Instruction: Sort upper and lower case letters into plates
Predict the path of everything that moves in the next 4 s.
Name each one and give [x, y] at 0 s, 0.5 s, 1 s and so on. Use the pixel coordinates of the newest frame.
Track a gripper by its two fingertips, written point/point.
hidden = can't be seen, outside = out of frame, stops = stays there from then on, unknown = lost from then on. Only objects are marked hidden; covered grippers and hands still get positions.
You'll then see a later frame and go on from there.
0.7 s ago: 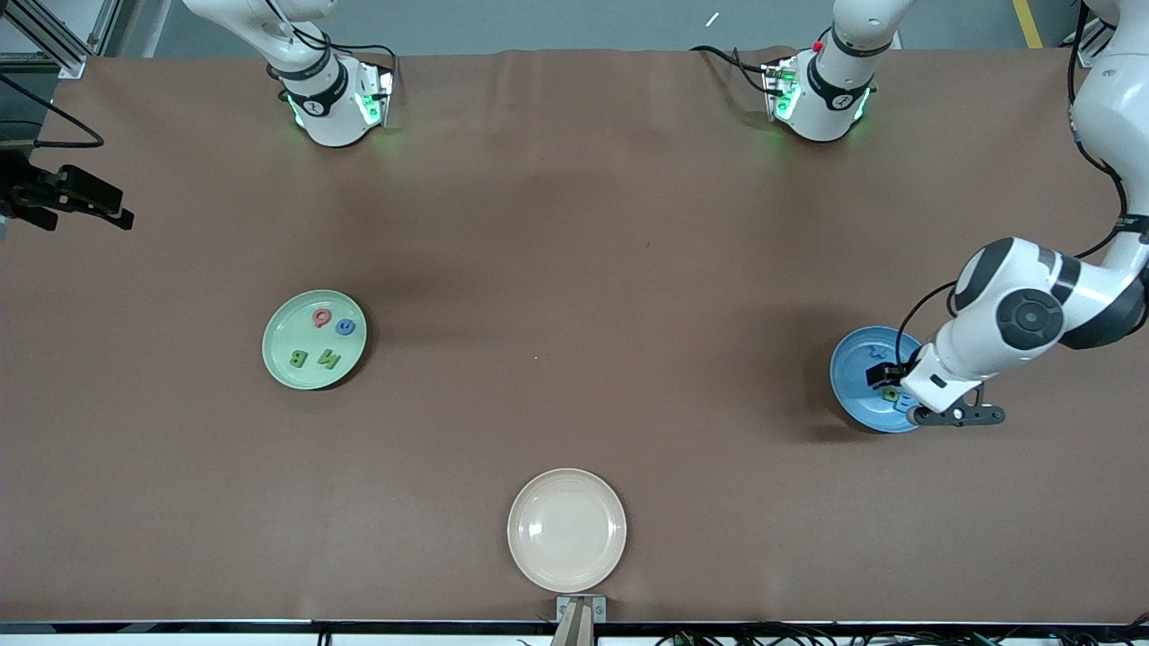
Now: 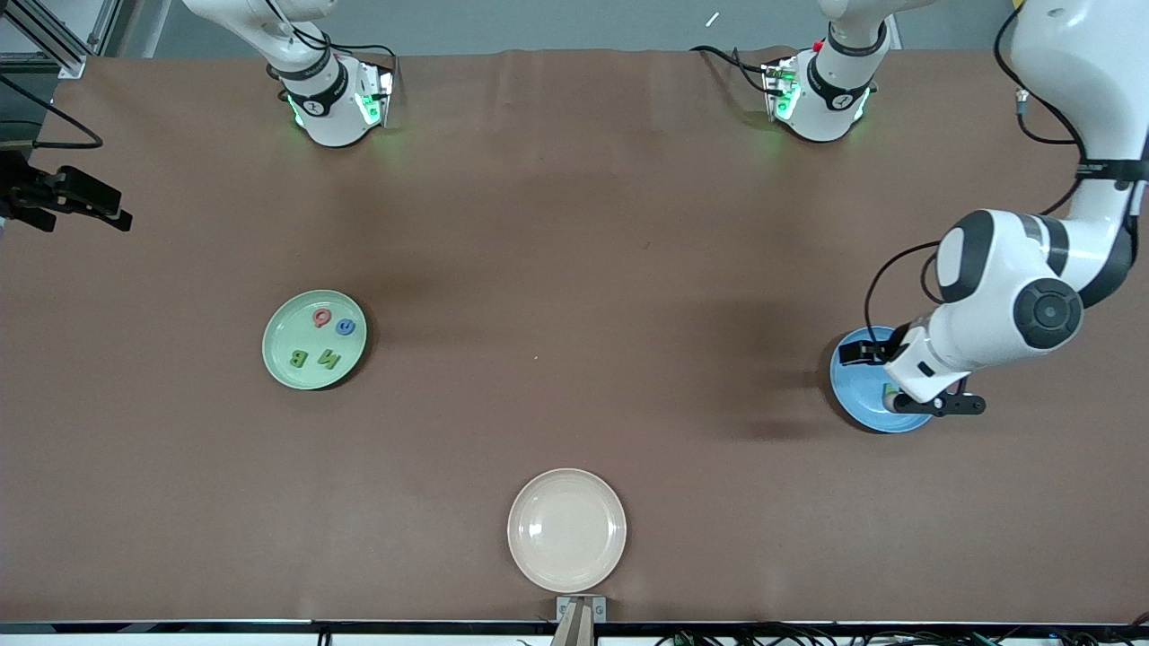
robot's left gripper: [846, 362]/[898, 363] [834, 356]/[890, 356] [932, 306]/[999, 306] [992, 276]/[1067, 276] [1027, 272]/[1108, 272] [1029, 270]/[1111, 270] [1021, 258]/[1102, 261] stops

